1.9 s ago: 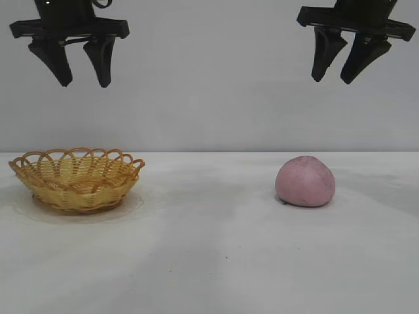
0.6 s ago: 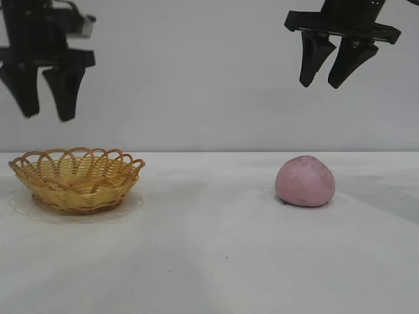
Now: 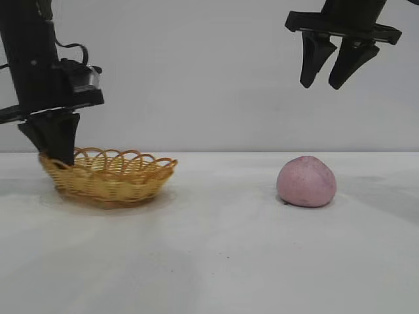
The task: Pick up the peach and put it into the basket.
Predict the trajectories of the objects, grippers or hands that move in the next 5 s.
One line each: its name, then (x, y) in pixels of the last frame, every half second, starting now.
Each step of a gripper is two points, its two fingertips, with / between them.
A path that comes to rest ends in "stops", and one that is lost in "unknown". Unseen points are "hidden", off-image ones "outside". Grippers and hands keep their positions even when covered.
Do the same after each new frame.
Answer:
yellow wicker basket: (109, 175) (184, 176) (188, 188) (183, 199) (181, 201) stops
robot's left gripper: (75, 173)/(75, 173) (122, 182)/(122, 182) (114, 195)/(114, 195) (100, 215)/(133, 194) (48, 164)/(80, 145) outside outside outside stops
robot's right gripper: (304, 90)/(322, 92) (304, 90)/(322, 92) (304, 90)/(322, 92) (304, 90)/(323, 92) (305, 91)/(323, 92) (305, 91)/(323, 92) (305, 91)/(323, 93) (305, 108)/(324, 110) (308, 115)/(326, 116) (311, 126)/(330, 129) (296, 168)/(317, 174)

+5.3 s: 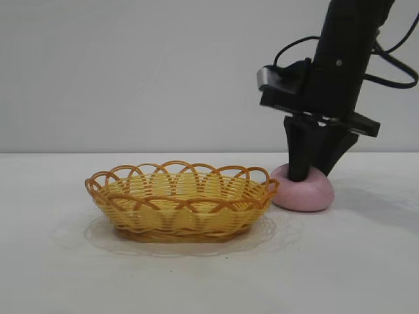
pink peach: (302, 188) (267, 110) (191, 162) (194, 172) (197, 182) (199, 187) stops
robot's right gripper: (299, 187)/(300, 188) (230, 90)/(230, 90) (184, 168)/(184, 168) (168, 156)/(195, 163) (268, 99)/(291, 103) (404, 111)/outside outside outside stops

